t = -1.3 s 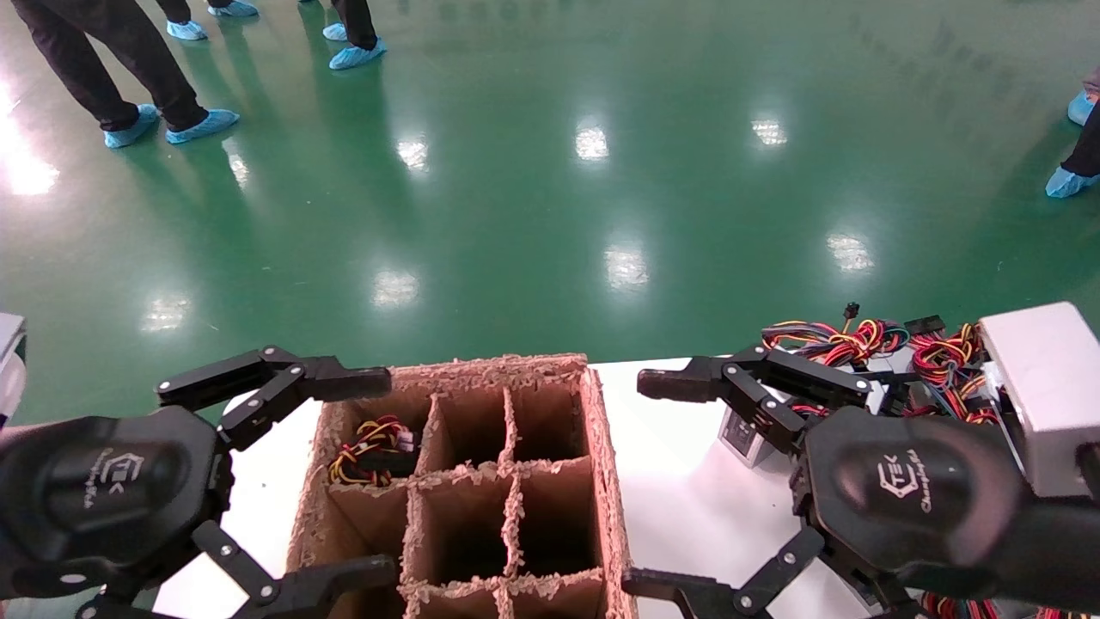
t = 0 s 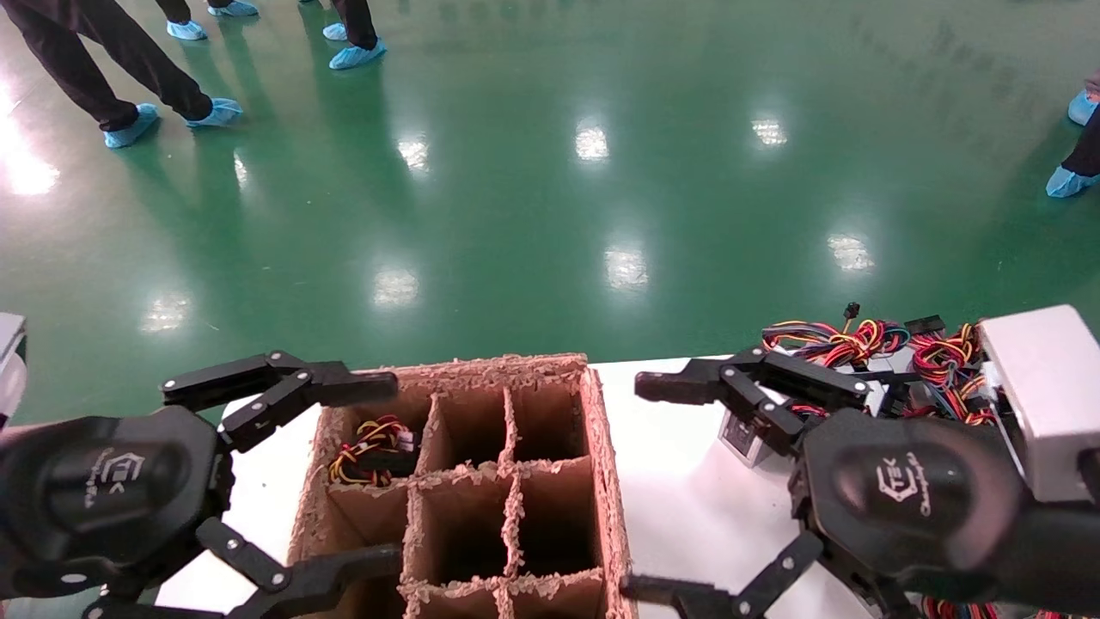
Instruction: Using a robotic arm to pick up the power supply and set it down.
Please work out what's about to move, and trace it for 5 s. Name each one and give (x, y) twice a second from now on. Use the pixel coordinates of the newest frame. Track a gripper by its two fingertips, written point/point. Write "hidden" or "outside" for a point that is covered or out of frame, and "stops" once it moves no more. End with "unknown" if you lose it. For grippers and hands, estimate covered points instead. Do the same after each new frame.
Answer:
robot's left gripper: (393, 564)/(392, 391) (410, 532)/(407, 409) (422, 488)/(420, 442) (423, 470)/(423, 459) stops
robot's right gripper: (650, 571)/(656, 417) (560, 532)/(581, 411) (449, 486)/(481, 392) (380, 497)/(414, 412) (367, 511)/(403, 432) (370, 507)/(402, 438) (368, 506)/(387, 458) (366, 489)/(373, 470) (364, 480)/(369, 466) (359, 458)/(366, 446) (368, 468)/(373, 459)

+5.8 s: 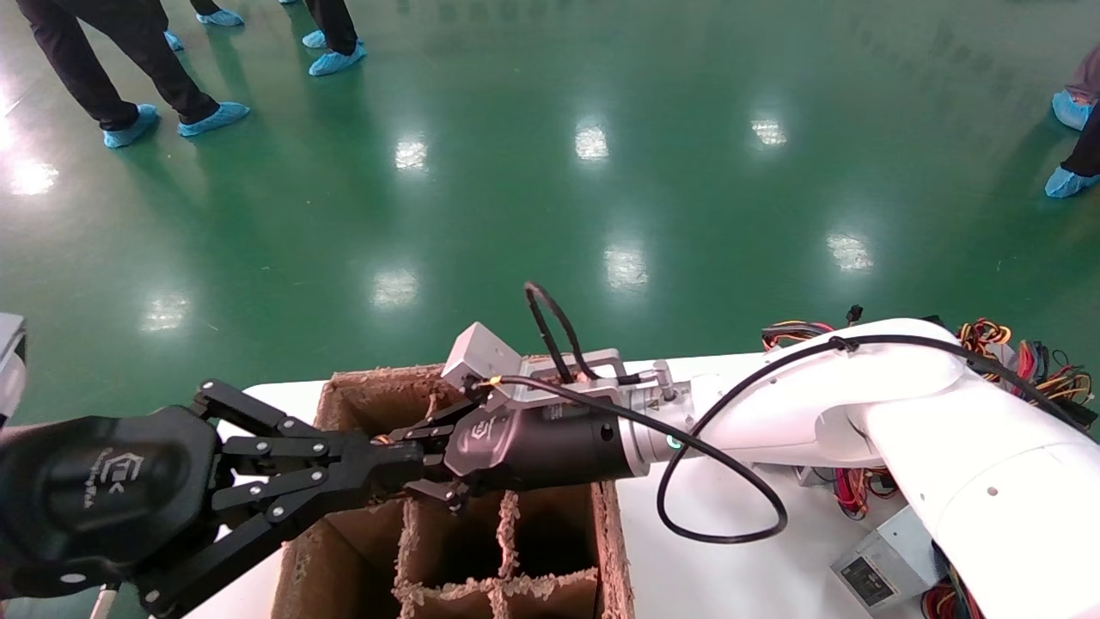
grey power supply with colored cables: (387, 480) (388, 479) (388, 478) (388, 478) (388, 478) (389, 475) (389, 458) (390, 431) (388, 358) (471, 246) (622, 244)
robot's right gripper: (361, 486)/(365, 476) (358, 504)/(373, 471) (354, 510)/(383, 449) (351, 502)/(382, 446) (362, 491)/(380, 460) (361, 477)/(370, 462) (358, 444)/(367, 432) (367, 367)/(376, 357) (388, 241)/(397, 233) (469, 108)/(478, 103) (659, 109)/(666, 105)

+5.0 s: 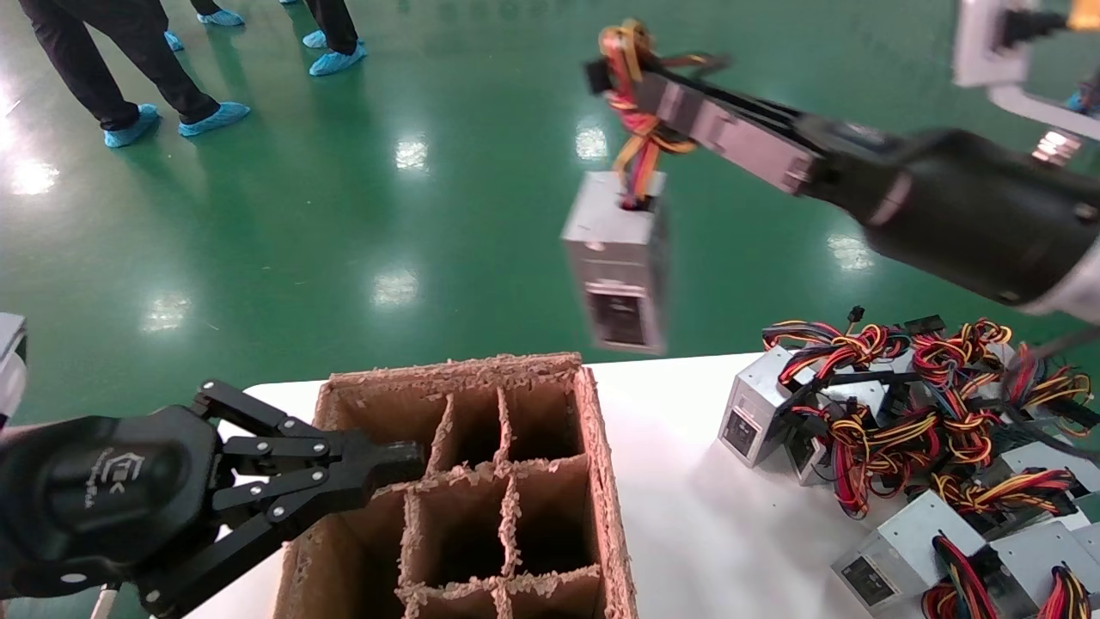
grey power supply with colored cables: (622, 244) (732, 346) (752, 424) (772, 502) (789, 499) (812, 489) stops
robot's right gripper: (659, 109)/(666, 105) (765, 253)/(771, 248) (783, 385)/(789, 380) (811, 440)/(817, 437) (840, 431)/(846, 429) (866, 452)/(873, 450) (886, 456)/(893, 454) (897, 439)/(911, 433) (900, 395)/(928, 377) (841, 392)/(869, 351) (773, 420)/(793, 348)

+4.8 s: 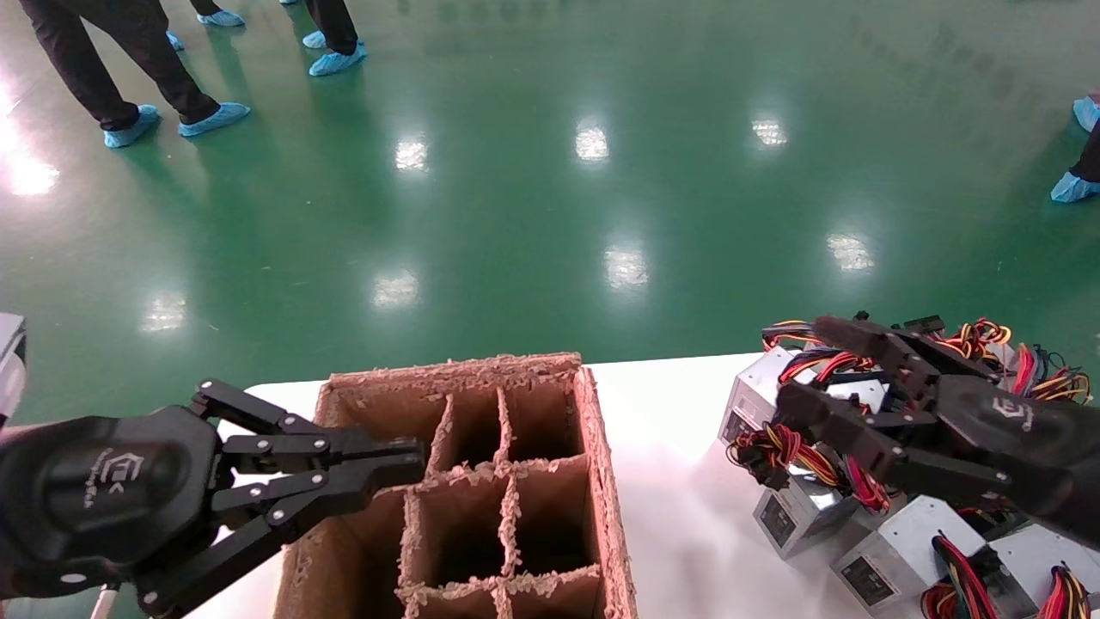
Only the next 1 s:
robot's left gripper: (423, 470)/(423, 459) (422, 488)/(420, 443) (411, 530)/(408, 411)
robot's right gripper: (799, 405)/(823, 346) (735, 455)/(751, 359) (680, 539)/(688, 398)

